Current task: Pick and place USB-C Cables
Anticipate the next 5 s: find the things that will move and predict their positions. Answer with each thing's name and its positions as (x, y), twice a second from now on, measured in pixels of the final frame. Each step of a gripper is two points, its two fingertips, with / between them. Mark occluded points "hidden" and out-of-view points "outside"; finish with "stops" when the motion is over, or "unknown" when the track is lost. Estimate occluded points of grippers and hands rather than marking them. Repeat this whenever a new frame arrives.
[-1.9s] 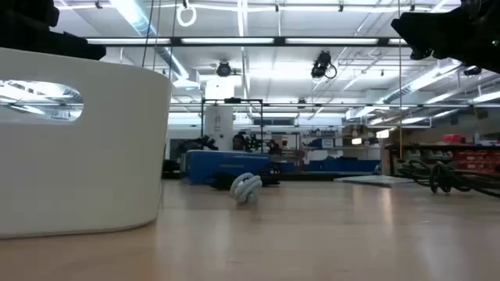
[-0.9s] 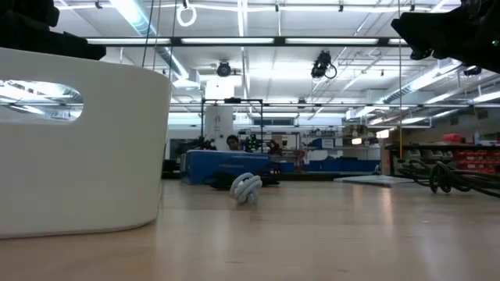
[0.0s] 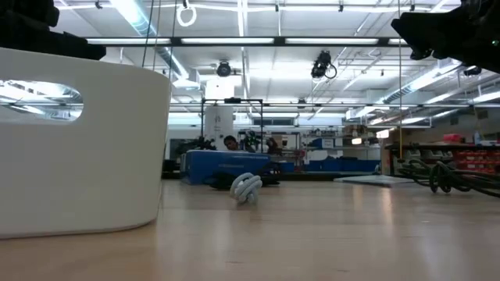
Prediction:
black cable with red tie: (243, 178) (243, 178) (243, 178) (243, 178) (243, 178) (243, 178) (240, 178) (227, 176) (230, 165) (235, 68) (155, 41)
robot's left gripper: (104, 51)/(86, 44) (98, 25)/(77, 14) (111, 5)/outside (166, 70)/(163, 59) (217, 105)/(221, 97) (255, 148)/(263, 143) (252, 177)/(266, 177) (237, 186)/(245, 188) (246, 173)/(248, 173) (262, 55)/(258, 49) (149, 54)/(136, 47)

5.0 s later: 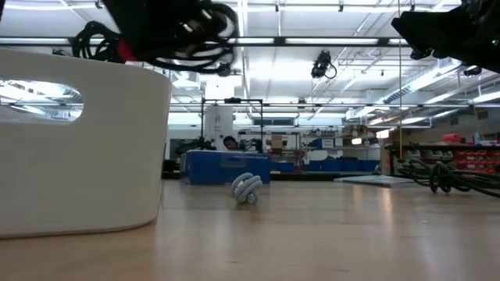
black cable with red tie: (155, 41) (122, 59) (117, 84) (89, 132) (82, 142) stops
knotted light grey cable: (246, 189) (246, 189) (246, 189) (246, 189) (246, 189) (246, 189) (246, 189) (246, 189) (244, 181) (240, 161) (235, 140)
robot's left gripper: (149, 54)/(136, 47) (112, 79)/(97, 76) (115, 96)/(96, 93) (125, 108)/(76, 100) (210, 109)/(186, 109) (275, 119)/(259, 124) (331, 67)/(322, 70) (294, 136)/(280, 140) (262, 180)/(242, 182) (250, 200)/(232, 203) (238, 148)/(231, 148)

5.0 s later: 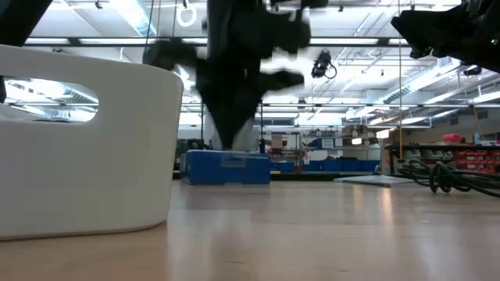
knotted light grey cable: (235, 140) (176, 65) hidden hidden hidden hidden hidden hidden hidden hidden hidden
robot's left gripper: (238, 148)/(231, 148) (183, 74)/(174, 71) (129, 82)/(116, 79) (107, 178)/(95, 179) (108, 194)/(75, 199) (137, 139)/(94, 141) (220, 90)/(201, 89) (335, 78)/(333, 79) (373, 95)/(375, 96) (396, 110)/(399, 114) (400, 104)/(401, 111)
robot's right gripper: (399, 17)/(391, 22) (399, 17)/(391, 22) (399, 17)/(391, 22) (399, 17)/(391, 22) (399, 17)/(391, 22) (399, 17)/(391, 22) (399, 17)/(391, 22) (399, 17)/(391, 22) (399, 17)/(391, 22) (399, 17)/(391, 22) outside/(400, 6)

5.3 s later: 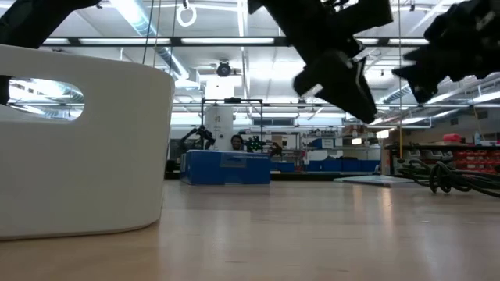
knotted black cable: (457, 179) (457, 179) (457, 179) (457, 179) (457, 179) (457, 179) (350, 177) (353, 180) stops
robot's left gripper: (376, 111)/(374, 119) (345, 100)/(337, 107) (309, 86)/(299, 89) (295, 88)/(282, 90) (297, 87)/(284, 90) (298, 88)/(285, 91) (298, 88)/(286, 91) (323, 91)/(315, 94) (340, 124)/(336, 130) (338, 158)/(330, 172) (322, 172)/(317, 182)
robot's right gripper: (403, 60)/(392, 73) (381, 100)/(379, 112) (396, 124)/(399, 134) (408, 119)/(412, 133) (449, 151)/(462, 155) (460, 181)/(473, 182) (348, 106)/(353, 129) (353, 30)/(350, 55) outside/(360, 21) outside/(362, 16) outside/(359, 23)

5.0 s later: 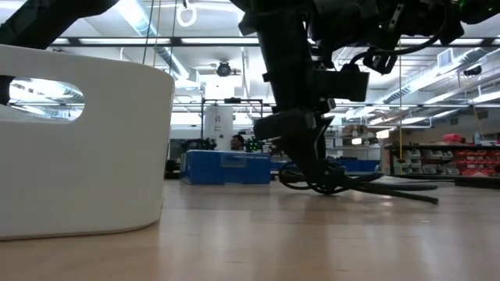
knotted black cable: (355, 183) (328, 151) (279, 55) (180, 38) (100, 61) (78, 86) (90, 97) (95, 109) (84, 142) (82, 146) (82, 146)
robot's left gripper: (322, 172)/(317, 182) (305, 145)/(304, 146) (240, 59)/(237, 59) (128, 34)/(122, 31) (70, 51)/(63, 49) (68, 63)/(60, 61) (66, 84)/(58, 82) (80, 92)/(72, 90) (64, 145)/(43, 145) (93, 107)/(47, 102) (227, 82)/(211, 82)
robot's right gripper: outside/(359, 23) outside outside outside outside outside outside outside outside outside (337, 25)/(332, 44)

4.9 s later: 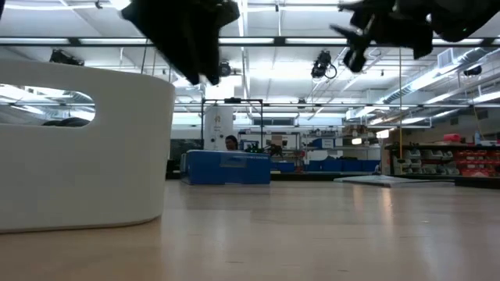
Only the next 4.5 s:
coiled white cable: hidden hidden hidden hidden hidden (485, 184) (435, 189) (426, 185) stops
robot's left gripper: (215, 83)/(197, 83) (222, 92)/(202, 96) (252, 85)/(242, 92) (243, 81)/(235, 89) (208, 69)/(199, 73) (183, 19)/(172, 18) outside outside outside outside
robot's right gripper: (339, 5)/(331, 23) (377, 107)/(384, 124) (476, 115)/(493, 132) outside outside (491, 184)/outside (322, 76)/(335, 115) outside/(325, 50) (267, 52)/(268, 79) (283, 84)/(283, 107)

